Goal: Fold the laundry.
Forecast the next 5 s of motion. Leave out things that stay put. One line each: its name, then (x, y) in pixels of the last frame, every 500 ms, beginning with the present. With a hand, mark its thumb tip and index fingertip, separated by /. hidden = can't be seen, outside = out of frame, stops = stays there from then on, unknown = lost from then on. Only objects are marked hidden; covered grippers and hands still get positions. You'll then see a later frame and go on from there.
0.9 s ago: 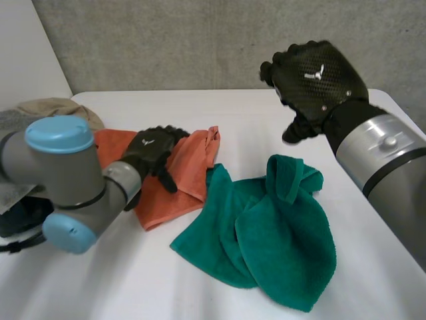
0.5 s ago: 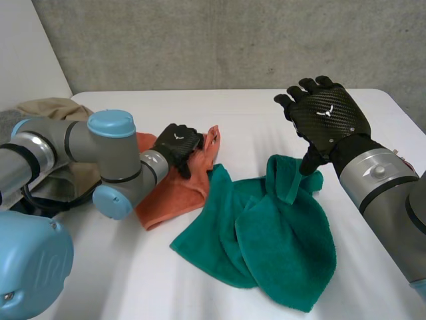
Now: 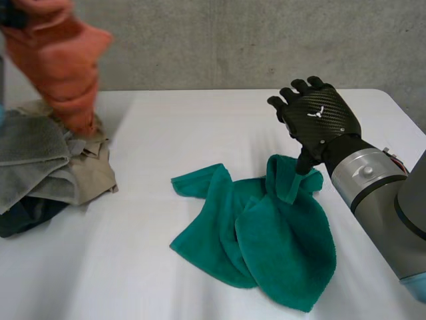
orange towel: (60, 60) (72, 79) (84, 97) (89, 105) stops
teal green towel: (261, 230) (261, 231) (261, 231) (263, 231) (265, 231) (268, 231) (262, 214) (250, 187) (238, 159) (255, 168) (256, 184)
left robot hand: (20, 21)/(27, 5) (87, 125)/(100, 98) (153, 229)/(174, 191) (183, 262)/(206, 224) (189, 249)/(211, 216) (195, 236)/(216, 208) (184, 214)/(201, 191) (162, 184)/(174, 166) (140, 155)/(147, 142) (138, 161)/(143, 148) (142, 141)/(146, 127)
right robot hand: (301, 171)/(270, 101) (301, 181)/(273, 128) (301, 191)/(276, 156) (304, 192)/(281, 166) (309, 189)/(288, 163) (314, 185)/(294, 160) (325, 176)/(308, 153) (342, 163)/(327, 143) (358, 151)/(346, 134) (345, 154)/(318, 116) (276, 185)/(246, 159)

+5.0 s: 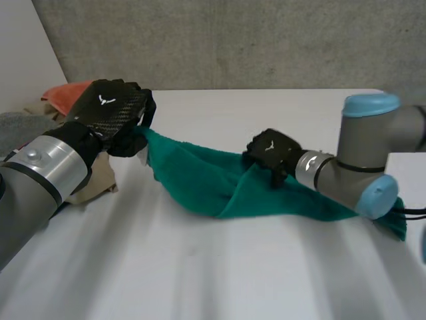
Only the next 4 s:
teal green towel: (256, 184) (253, 183) (262, 161) (258, 114) (253, 105) (244, 152) (252, 163) stops
left robot hand: (142, 141)/(146, 127) (137, 135)/(140, 121) (114, 122)/(118, 107) (106, 52)/(112, 41) (108, 54)/(114, 44) (124, 165)/(131, 150) (125, 184)/(131, 169) (123, 177)/(128, 164) (122, 171)/(126, 159)
right robot hand: (276, 185)/(246, 159) (278, 187)/(248, 153) (318, 121)/(303, 105) (368, 55)/(359, 42) (387, 60)/(378, 43) (359, 172)/(342, 139) (367, 186)/(335, 151) (367, 195)/(342, 164) (363, 205)/(348, 179)

